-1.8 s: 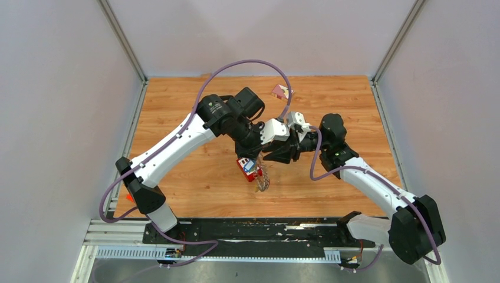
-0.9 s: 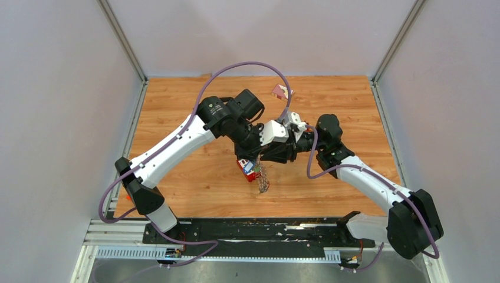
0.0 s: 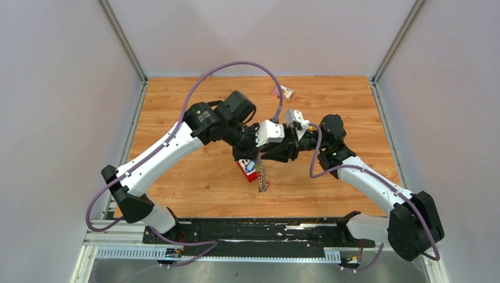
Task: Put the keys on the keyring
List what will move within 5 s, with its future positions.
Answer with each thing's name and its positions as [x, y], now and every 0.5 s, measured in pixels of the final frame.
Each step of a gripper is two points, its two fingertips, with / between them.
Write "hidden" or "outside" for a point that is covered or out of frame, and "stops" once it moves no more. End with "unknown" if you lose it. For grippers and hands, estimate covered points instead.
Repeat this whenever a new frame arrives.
robot's left gripper: [257, 160]/[257, 160] [257, 159]/[257, 159] [257, 159]/[257, 159] [257, 160]/[257, 161] [251, 150]/[251, 158] [259, 152]/[259, 158] [261, 156]/[261, 156] [263, 157]/[263, 157] [265, 158]/[265, 158] [260, 149]/[260, 156] [263, 150]/[263, 157]

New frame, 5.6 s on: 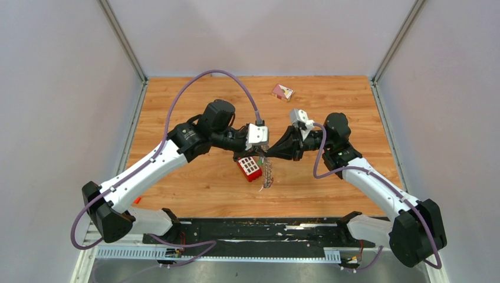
large metal keyring with tagged keys: [266, 170] [267, 168] [262, 165] [260, 163] [258, 164] [261, 167] [262, 167] [260, 171] [266, 169] [269, 169] [270, 174]
robot's left gripper: [265, 155]/[265, 155] [258, 154]/[258, 154] [257, 153]/[257, 153] [256, 148]/[256, 148] [252, 150]/[252, 150] [261, 157]/[261, 157] [263, 155]/[263, 155] [262, 156]/[262, 156] [256, 151]/[256, 158] [258, 152]/[258, 160] [265, 159]/[264, 165]
robot's right gripper: [265, 153]/[265, 152] [265, 152]/[265, 145] [266, 152]/[266, 142] [265, 151]/[265, 143] [266, 151]/[266, 144] [264, 154]/[263, 147] [263, 154]/[263, 150] [263, 154]/[263, 153] [265, 153]/[265, 152] [268, 153]/[268, 152] [269, 156]/[268, 155]

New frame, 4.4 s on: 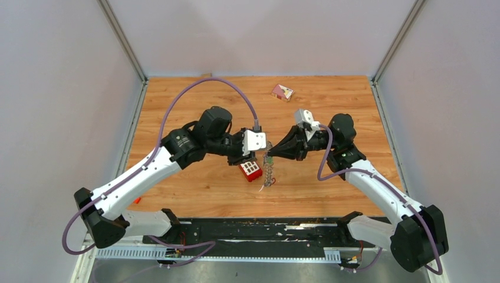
robot's left gripper: [256, 151]/[257, 160] [265, 158]/[264, 165] [266, 161]/[266, 161] [268, 161]/[268, 161] [269, 162]/[269, 162] [270, 160]/[270, 160] [262, 157]/[262, 157] [263, 158]/[262, 160] [267, 158]/[266, 161] stops

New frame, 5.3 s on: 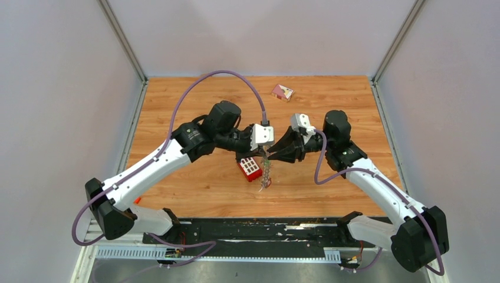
large metal keyring with tagged keys: [266, 170] [266, 170] [265, 170] [264, 171] [264, 172] [265, 172] [266, 171] [266, 170] [265, 168] [265, 166] [273, 153]
robot's left gripper: [265, 155]/[265, 155] [262, 159]/[262, 159] [262, 157]/[262, 157] [263, 154]/[263, 159] [258, 153]/[259, 170] [261, 156]/[263, 171] [265, 155]/[267, 167] [266, 160]/[266, 161] [262, 159]/[262, 159] [263, 153]/[263, 153] [276, 138]/[276, 138]
robot's right gripper: [267, 157]/[267, 151] [267, 157]/[266, 149] [264, 158]/[263, 154] [263, 155]/[263, 154] [265, 153]/[264, 152] [265, 152]/[265, 151] [265, 152]/[265, 151] [265, 151]/[265, 151] [266, 150]/[266, 150] [266, 150]/[266, 150] [277, 135]/[279, 131]

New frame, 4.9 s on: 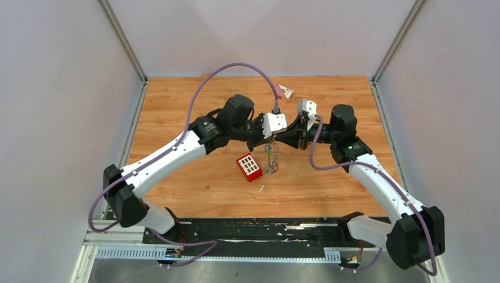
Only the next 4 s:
large metal keyring with tagged keys: [271, 156] [287, 133] [266, 146] [254, 147] [249, 146] stops
robot's left gripper: [272, 141]/[272, 141] [279, 121]/[279, 121] [239, 143]/[239, 143] [218, 145]/[218, 145] [210, 146]/[211, 147] [200, 136]/[204, 154] [175, 118]/[194, 131] [167, 122]/[191, 131] [155, 131]/[182, 138]
robot's right gripper: [275, 137]/[275, 135] [294, 129]/[302, 118] [301, 129]/[310, 119] [300, 132]/[310, 122] [300, 133]/[308, 123] [299, 134]/[309, 123] [304, 124]/[321, 110] [314, 123]/[336, 109] [314, 130]/[336, 114]

